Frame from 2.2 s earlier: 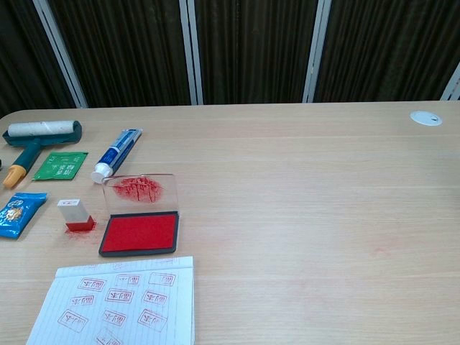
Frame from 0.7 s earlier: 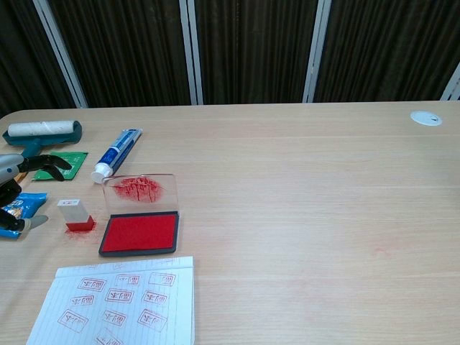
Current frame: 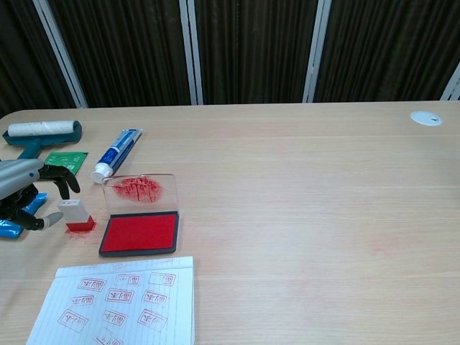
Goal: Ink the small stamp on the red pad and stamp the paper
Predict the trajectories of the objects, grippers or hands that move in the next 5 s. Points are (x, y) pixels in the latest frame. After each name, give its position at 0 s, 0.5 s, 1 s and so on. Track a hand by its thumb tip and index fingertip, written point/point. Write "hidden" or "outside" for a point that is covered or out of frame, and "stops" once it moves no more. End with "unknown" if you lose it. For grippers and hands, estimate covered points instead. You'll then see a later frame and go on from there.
small white stamp with red base: (76, 215) (76, 215) (76, 215) (76, 216) (74, 215) (88, 216) (107, 217) (124, 219) (130, 224) stops
five-fingered robot hand: (63, 214)/(67, 199) (69, 214)/(69, 201) (72, 215)/(70, 203) (73, 215)/(70, 205) (73, 212)/(70, 204) (87, 213)/(85, 204) (106, 214)/(105, 204) (125, 215)/(123, 207) (132, 221)/(129, 212) stops

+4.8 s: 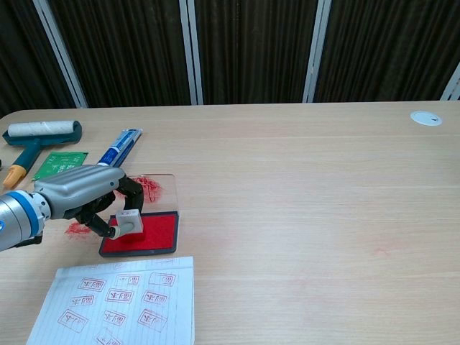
small white stamp with red base: (130, 225) (127, 218) (103, 221) (123, 295) (149, 339) (153, 341) (156, 342) (154, 343) (154, 344) (149, 332) (118, 314)
five-fingered robot hand: (132, 226)/(130, 214) (129, 217)/(126, 206) (102, 221)/(103, 208) (119, 298)/(124, 280) (146, 344)/(147, 326) (149, 344)/(153, 328) (152, 344)/(155, 331) (151, 344)/(154, 332) (150, 344)/(154, 333) (147, 337)/(150, 320) (116, 323)/(120, 300)

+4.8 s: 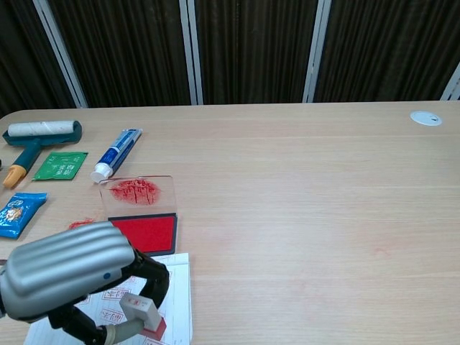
small white stamp with red base: (143, 316) (81, 312) (43, 341) (55, 344) hidden hidden hidden (58, 344) (50, 254) (44, 201) (46, 207)
five-fingered robot hand: (142, 325)/(144, 302) (78, 321)/(83, 297) (37, 344)/(46, 327) (50, 344)/(60, 334) (53, 344)/(64, 338) (55, 344)/(66, 341) (56, 344)/(67, 341) (54, 344)/(64, 337) (50, 258)/(55, 243) (47, 207)/(47, 188) (49, 212)/(48, 195)

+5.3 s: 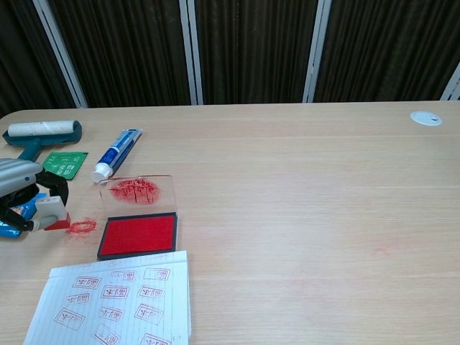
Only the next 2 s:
small white stamp with red base: (53, 213) (67, 219) (70, 221) stops
five-fingered robot hand: (56, 218)/(55, 201) (69, 224)/(69, 208) (70, 229)/(73, 210) (50, 225)/(63, 192) (6, 205)/(38, 149)

